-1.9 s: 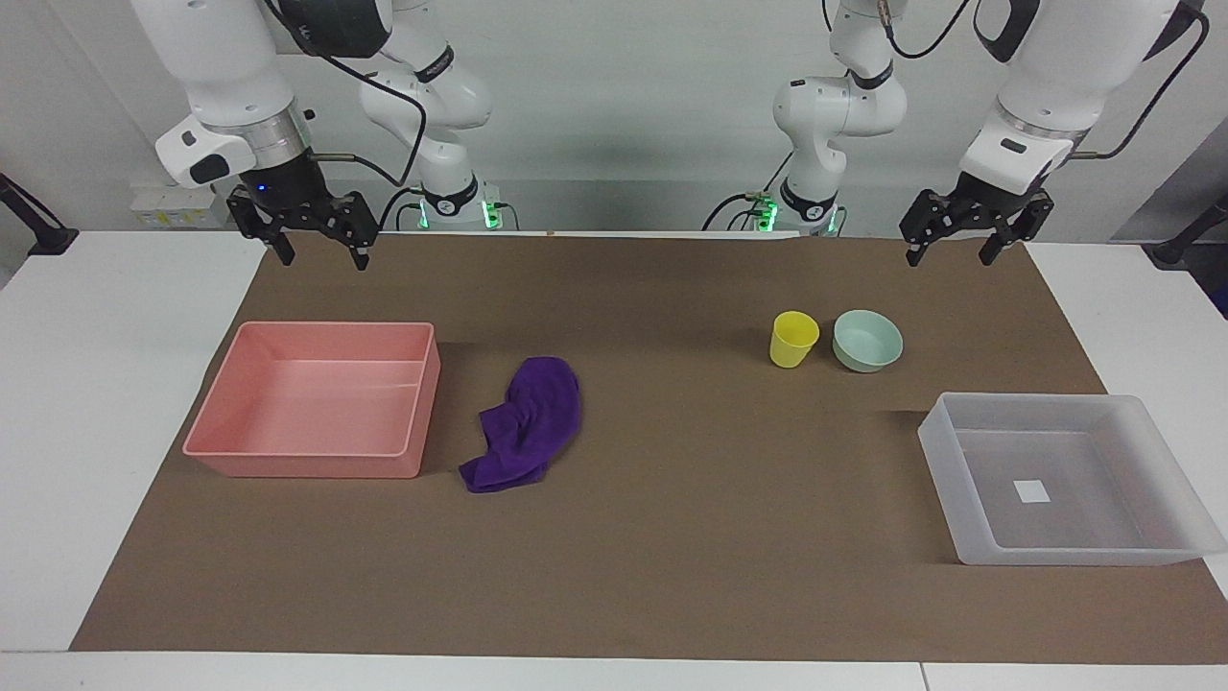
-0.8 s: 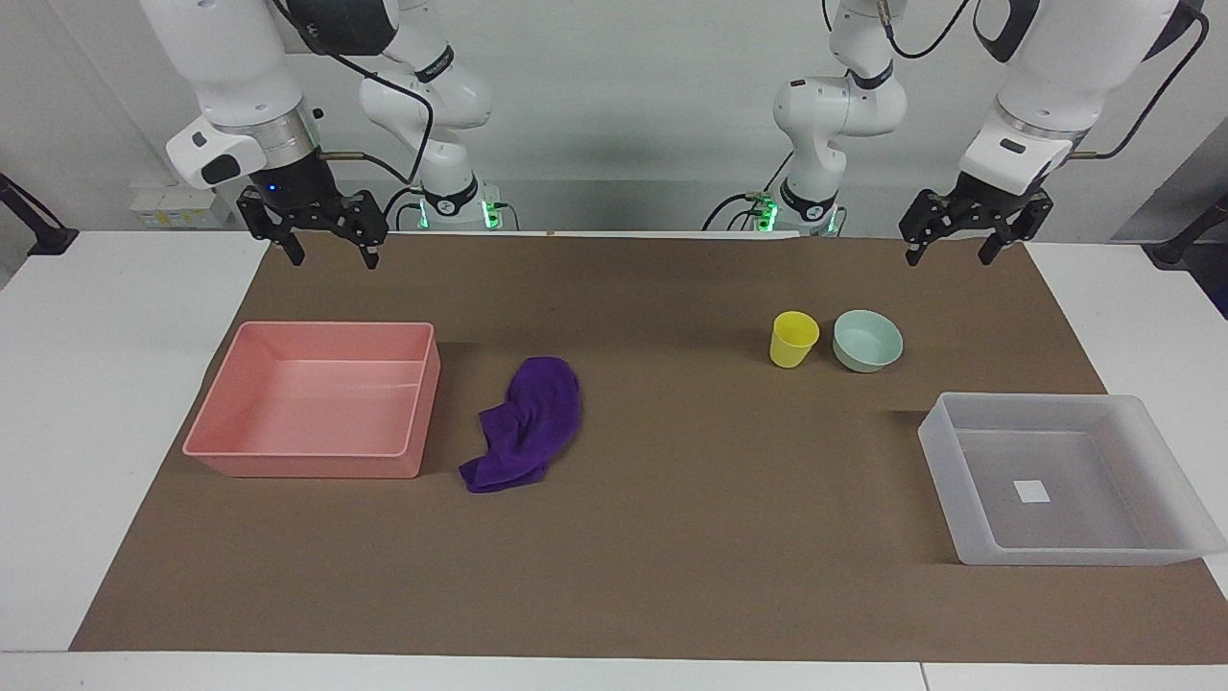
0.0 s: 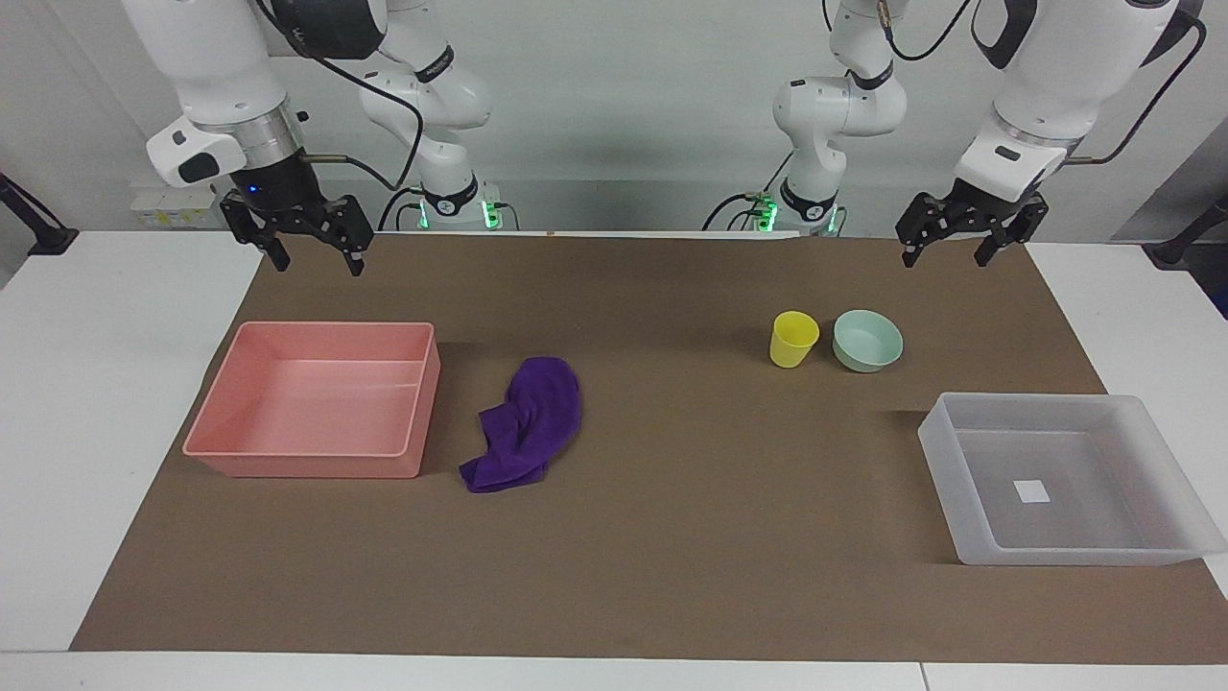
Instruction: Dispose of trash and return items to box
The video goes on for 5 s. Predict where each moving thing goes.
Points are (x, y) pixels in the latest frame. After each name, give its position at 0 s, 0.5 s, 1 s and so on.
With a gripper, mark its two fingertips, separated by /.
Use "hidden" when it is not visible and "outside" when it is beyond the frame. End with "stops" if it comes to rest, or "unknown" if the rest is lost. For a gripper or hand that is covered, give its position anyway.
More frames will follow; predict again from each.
purple cloth: (528, 424) (528, 424) (528, 424) (526, 426) (524, 425) (504, 417) (419, 382) (359, 370) (353, 369) (346, 370) (345, 403)
pale green bowl: (867, 340) (867, 340) (867, 340) (867, 340) (861, 332) (902, 310) (1013, 357) (1055, 436) (1031, 462) stops
robot's left gripper: (911, 263)/(978, 261) (913, 267)/(977, 266) (910, 315)/(963, 315) (879, 332)/(924, 331) (881, 336)/(890, 336) (908, 316)/(909, 316) (1053, 330)/(1054, 330) (1082, 429)/(1083, 428) (1055, 452)/(1057, 451) (1053, 452)/(1096, 446) (939, 354)/(995, 355)
robot's right gripper: (287, 266)/(356, 271) (295, 326)/(361, 333) (405, 412)/(465, 420) (485, 443)/(540, 448) (500, 450)/(544, 450) (504, 440)/(511, 440) (408, 379)/(415, 380) (323, 373)/(329, 375) (310, 370)/(316, 373) (299, 369)/(310, 374) (272, 347)/(323, 368)

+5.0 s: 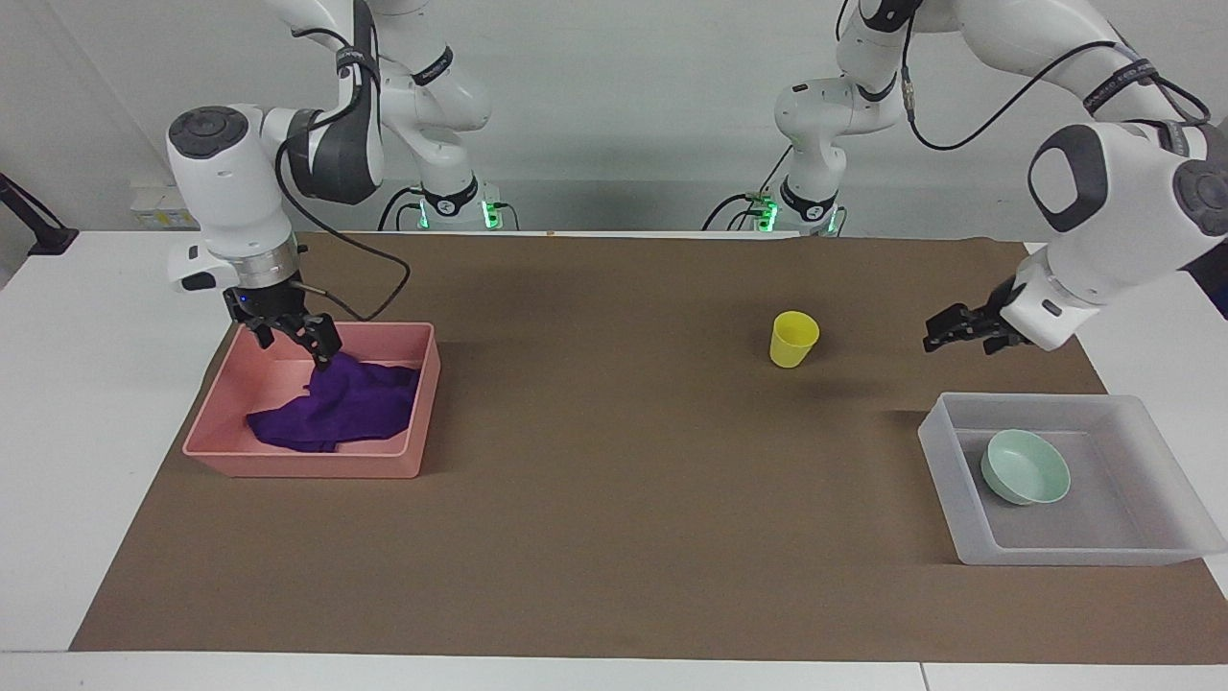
yellow cup: (792, 338) (792, 338) (797, 339) (803, 341) (816, 324) (902, 315) (906, 319) (946, 321) (968, 323) (1031, 337) (1064, 389)
robot's left gripper: (932, 349)/(987, 350) (817, 325)/(865, 331) (811, 343)/(828, 344) (822, 347)/(824, 348) (819, 326)/(821, 326) (923, 314)/(926, 314) (922, 320)/(924, 319) (962, 318)/(964, 317) (990, 319)/(992, 318) (1042, 306)/(1044, 305) (1087, 402)/(1089, 402)
robot's right gripper: (271, 345)/(323, 366) (285, 272)/(348, 288) (319, 257)/(387, 268) (318, 259)/(386, 270) (312, 260)/(380, 271) stops

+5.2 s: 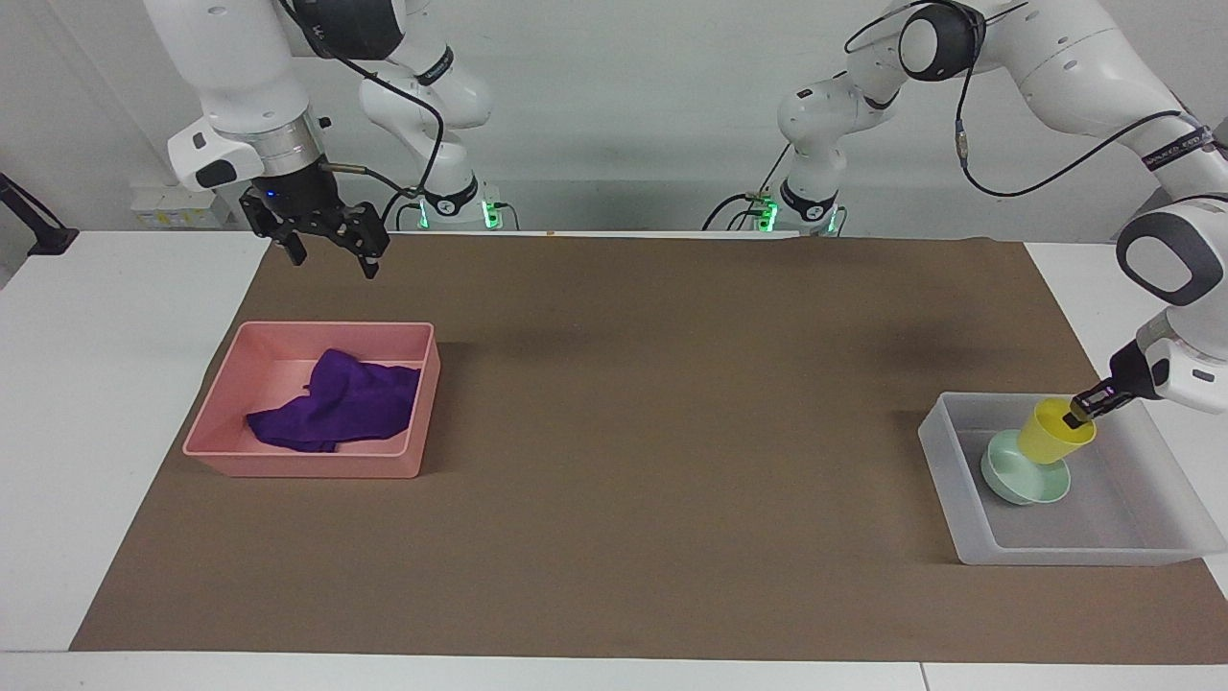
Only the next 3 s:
yellow cup: (1055, 430) (1044, 458) stops
robot's left gripper: (1073, 423)/(1075, 422) (1061, 440)/(1073, 436) (1074, 414)/(1126, 402) (978, 340)/(1036, 332) (923, 269)/(987, 263) (917, 265)/(979, 259) unknown

